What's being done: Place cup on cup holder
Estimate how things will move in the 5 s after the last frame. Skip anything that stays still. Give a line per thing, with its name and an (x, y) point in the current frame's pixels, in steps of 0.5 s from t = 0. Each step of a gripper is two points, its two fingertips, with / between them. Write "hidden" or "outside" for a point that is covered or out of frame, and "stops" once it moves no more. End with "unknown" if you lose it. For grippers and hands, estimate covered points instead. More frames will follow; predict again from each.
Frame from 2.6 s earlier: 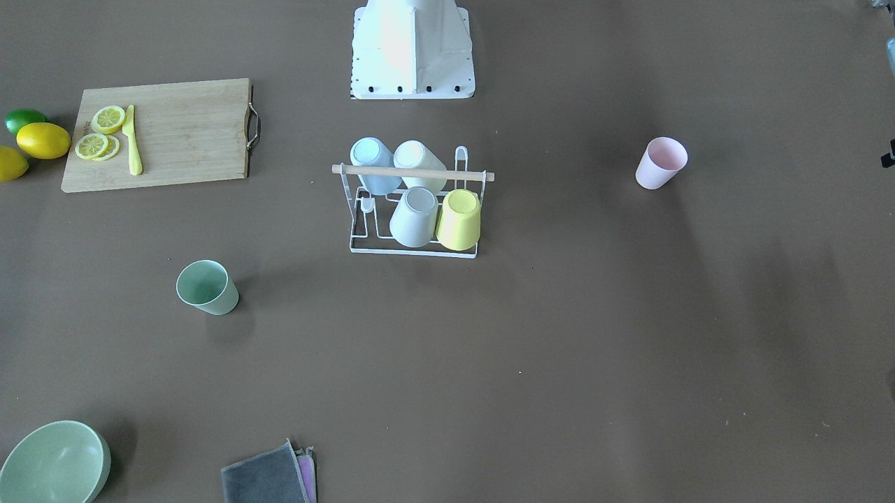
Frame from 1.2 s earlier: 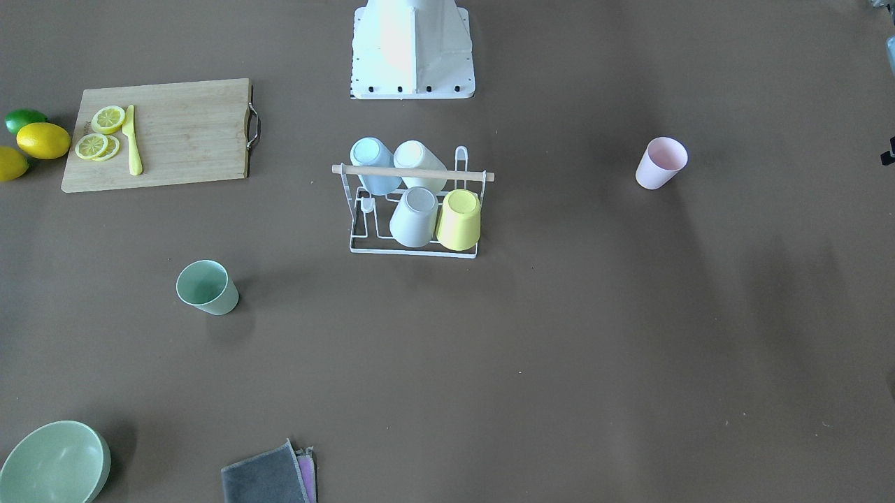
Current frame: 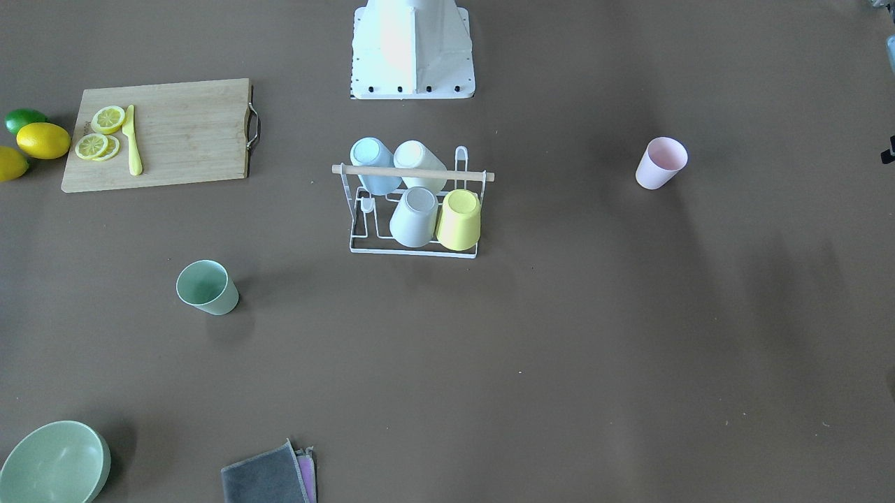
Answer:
robot's left gripper: outside/(883, 161) outside/(884, 163) outside/(877, 161) (892, 165)/(843, 159) (870, 180)/(820, 170) (837, 187)/(787, 175) (841, 193)/(785, 182) (767, 206)/(715, 191) (715, 205)/(669, 185) (696, 192)/(652, 169) (690, 187)/(647, 165)
robot's right gripper: outside outside outside outside outside outside outside (66, 223)/(3, 239) (141, 256)/(80, 273) (186, 335)/(123, 352) (207, 359)/(147, 376)

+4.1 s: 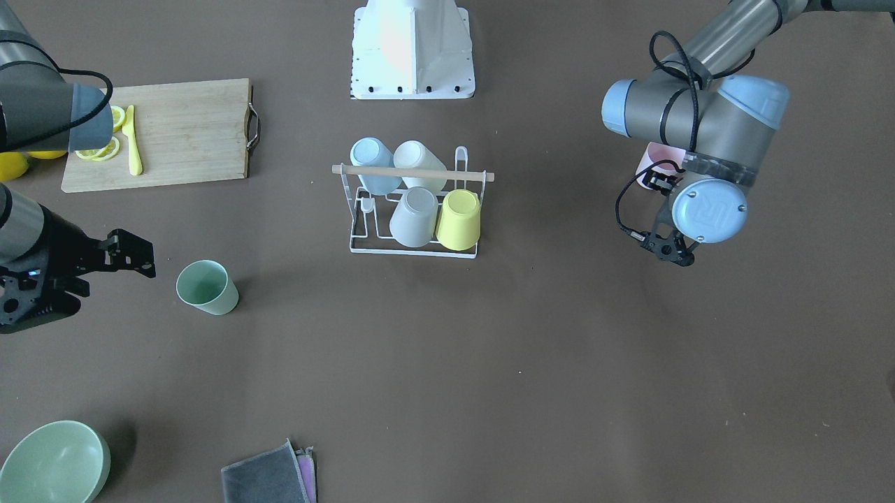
robot's left gripper: (708, 202)/(662, 181) (695, 189)/(652, 166) (687, 187)/(645, 165) (684, 192)/(644, 170) (680, 183)/(639, 163) (682, 176)/(640, 160) (684, 169)/(642, 155) (682, 166)/(642, 152) (682, 161)/(642, 148) (681, 157)/(640, 144) (681, 153)/(640, 141)
robot's right gripper: (152, 272)/(90, 290) (192, 347)/(129, 365) (216, 353)/(157, 369) (227, 329)/(169, 342) (222, 323)/(165, 337) (230, 319)/(175, 329) (232, 312)/(178, 320) (239, 306)/(186, 312) (243, 298)/(190, 301) (245, 294)/(193, 297) (239, 289)/(201, 291)

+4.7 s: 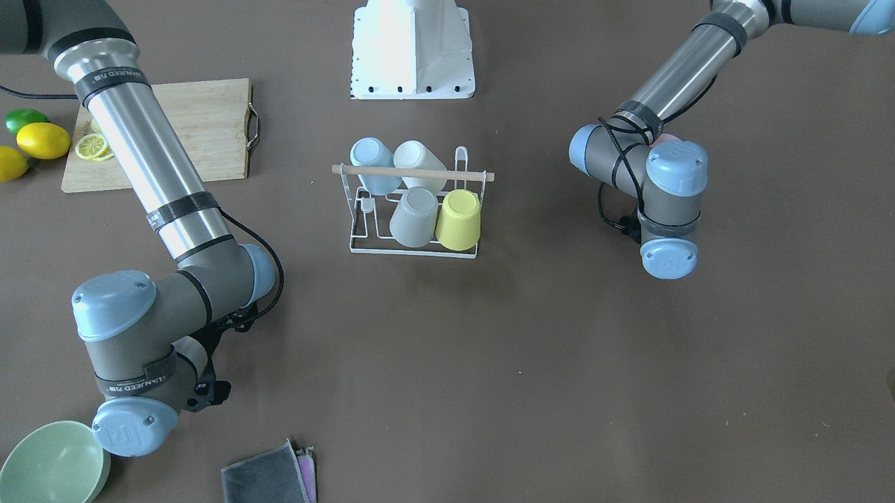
mint green cup: hidden hidden hidden hidden (211, 333) (204, 328) (203, 320) (242, 315) (287, 295) (306, 266) (324, 238)
pink cup: (659, 161) (659, 158) (660, 156) (657, 153) (651, 150) (638, 151) (609, 147) (539, 119) (482, 106) (473, 113) (464, 120)
robot's left gripper: (680, 156)/(639, 143) (681, 152)/(640, 140) (678, 149)/(643, 139) (675, 145)/(645, 134) (673, 149)/(644, 131) (652, 157)/(626, 135) (612, 171)/(582, 148) (550, 151)/(518, 125) (492, 132)/(458, 110) (485, 144)/(449, 126) (474, 144)/(440, 127)
robot's right gripper: (244, 293)/(194, 296) (238, 286)/(200, 289) (241, 289)/(202, 293) (259, 298)/(219, 308) (257, 328)/(218, 345) (237, 333)/(196, 358) (222, 327)/(182, 356) (262, 316)/(226, 351) (319, 286)/(293, 327) (360, 247)/(335, 291) (354, 221)/(334, 267)

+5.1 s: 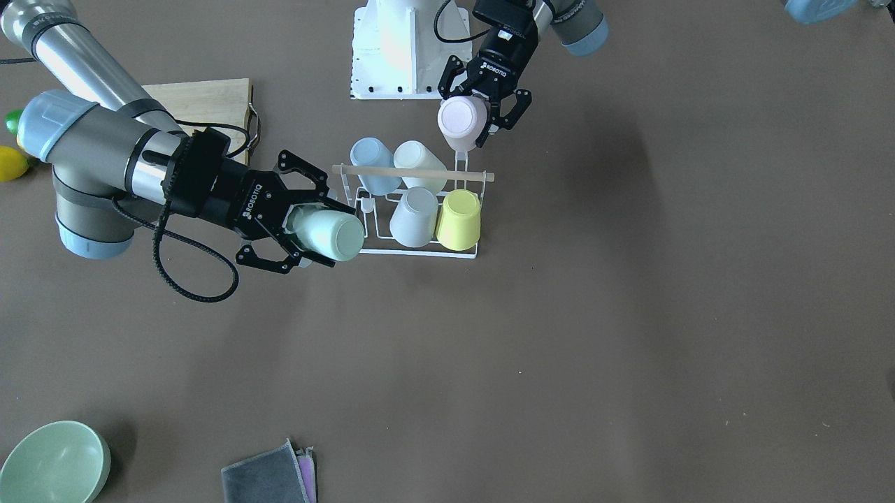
mint green cup: (327, 233) (351, 218) (374, 203) (381, 200) (384, 200) (381, 198) (378, 196) (373, 193) (370, 201) (367, 214) (366, 218)
pink cup: (463, 122) (464, 126) (464, 130) (464, 137) (464, 143) (465, 145) (467, 145) (470, 148) (468, 153) (465, 161) (464, 163)
robot's left gripper: (475, 145)/(441, 128) (478, 148)/(443, 131) (476, 152)/(442, 135) (478, 159)/(443, 143) (477, 165)/(442, 149) (477, 168)/(442, 152) (479, 169)/(444, 153) (486, 169)/(443, 150) (492, 168)/(442, 145) (519, 173)/(467, 150) (599, 228)/(540, 205)
robot's right gripper: (357, 218)/(338, 265) (396, 201)/(379, 245) (403, 186)/(389, 230) (409, 186)/(396, 228) (410, 185)/(397, 226) (406, 183)/(393, 224) (400, 181)/(388, 221) (394, 178)/(383, 219) (387, 169)/(371, 225) (376, 182)/(357, 240) (370, 229)/(340, 285)

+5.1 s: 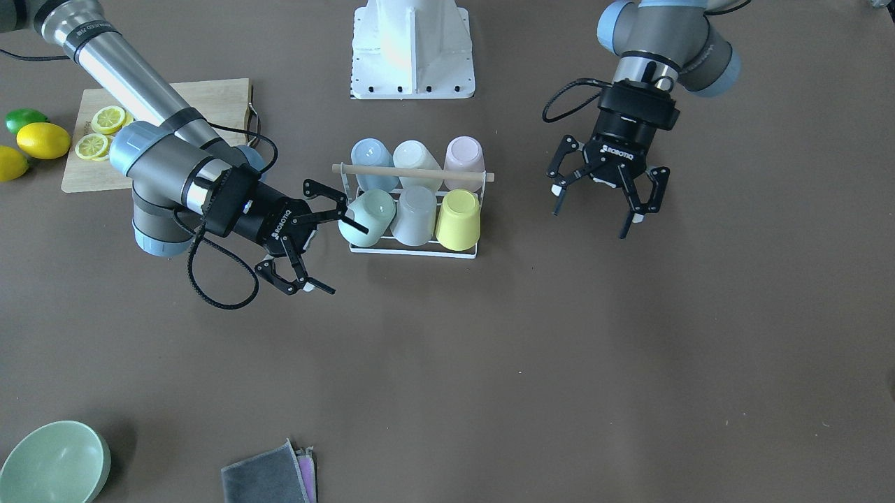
robot's left gripper: (616, 238)/(556, 216) (751, 272)/(689, 261) (888, 242)/(842, 250) outside outside outside outside outside stops
robot's right gripper: (369, 237)/(338, 292) (345, 290)/(300, 338) (290, 314)/(232, 347) (198, 282)/(130, 300) (71, 226)/outside outside outside outside outside stops

